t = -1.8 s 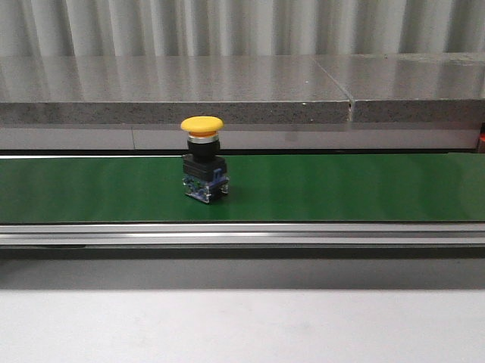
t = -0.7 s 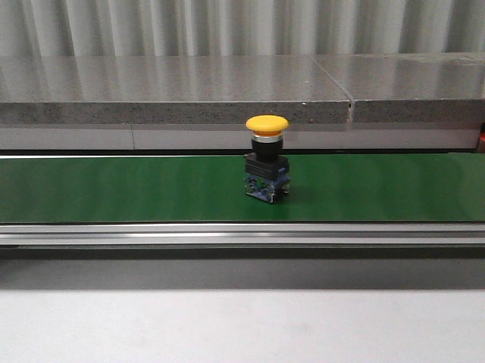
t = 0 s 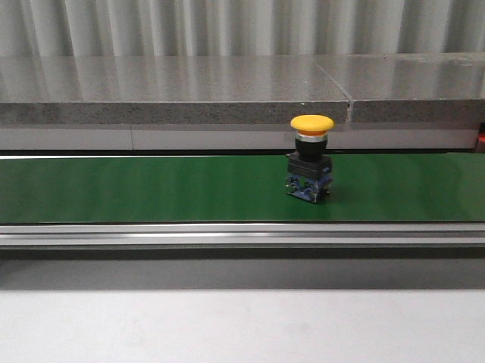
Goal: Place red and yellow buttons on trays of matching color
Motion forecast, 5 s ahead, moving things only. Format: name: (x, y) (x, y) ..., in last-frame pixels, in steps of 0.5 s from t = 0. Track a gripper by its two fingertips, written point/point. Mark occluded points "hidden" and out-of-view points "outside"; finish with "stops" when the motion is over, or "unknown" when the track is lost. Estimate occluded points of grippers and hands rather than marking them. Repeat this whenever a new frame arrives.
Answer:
yellow mushroom push button: (310, 159) (338, 158) (371, 158) (401, 158) (431, 157) (456, 157) (480, 155) hidden hidden hidden hidden
robot's right gripper: outside outside outside outside (451, 133)/outside (441, 149)/(472, 150) (469, 140)/outside outside outside outside outside

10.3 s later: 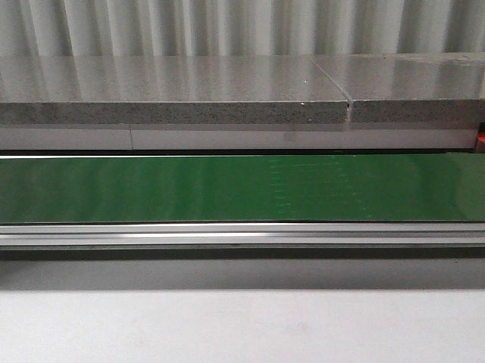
red mushroom push button: hidden hidden hidden hidden hidden hidden hidden hidden (1, 175) (4, 159) (22, 154)

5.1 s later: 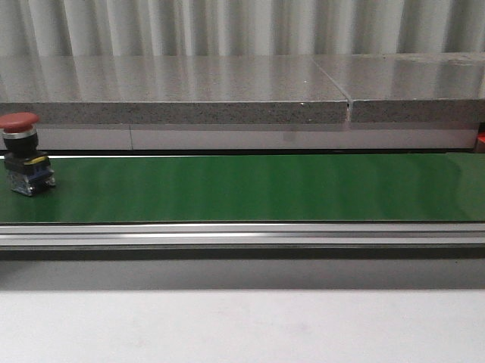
red mushroom push button: (27, 154) (53, 154) (83, 153) (112, 153) (142, 153) (170, 153) (199, 152) (228, 152) (255, 152) (283, 152) (311, 151)
yellow mushroom push button: hidden hidden hidden hidden hidden hidden hidden hidden hidden (2, 159) (20, 157)

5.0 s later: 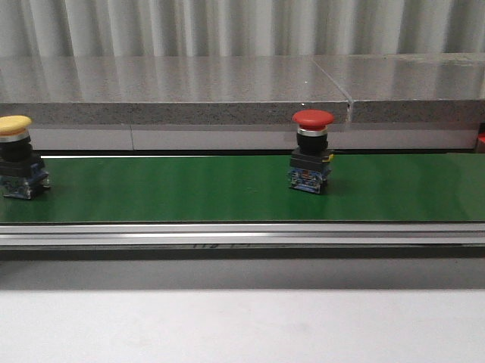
red mushroom push button: (311, 151) (341, 151) (370, 151) (399, 150) (427, 148) (443, 145) hidden hidden hidden hidden hidden
yellow mushroom push button: (20, 157) (46, 157) (74, 156) (104, 156) (133, 156) (162, 155) (192, 155) (221, 155) (249, 155) (277, 155) (305, 154)
robot's right gripper: outside outside (480, 93)/outside (430, 150)/(483, 141) (396, 143)/(438, 136) (439, 102)/(468, 100) outside outside outside outside outside

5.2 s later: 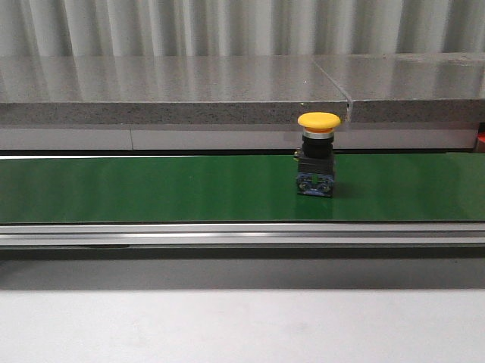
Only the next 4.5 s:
yellow mushroom push button: (317, 154) (347, 154) (378, 154) (408, 154) (441, 154) (454, 151) hidden hidden hidden hidden
robot's right gripper: outside outside outside (479, 103)/outside (424, 145)/(468, 143) (426, 153)/(459, 152) outside outside outside outside

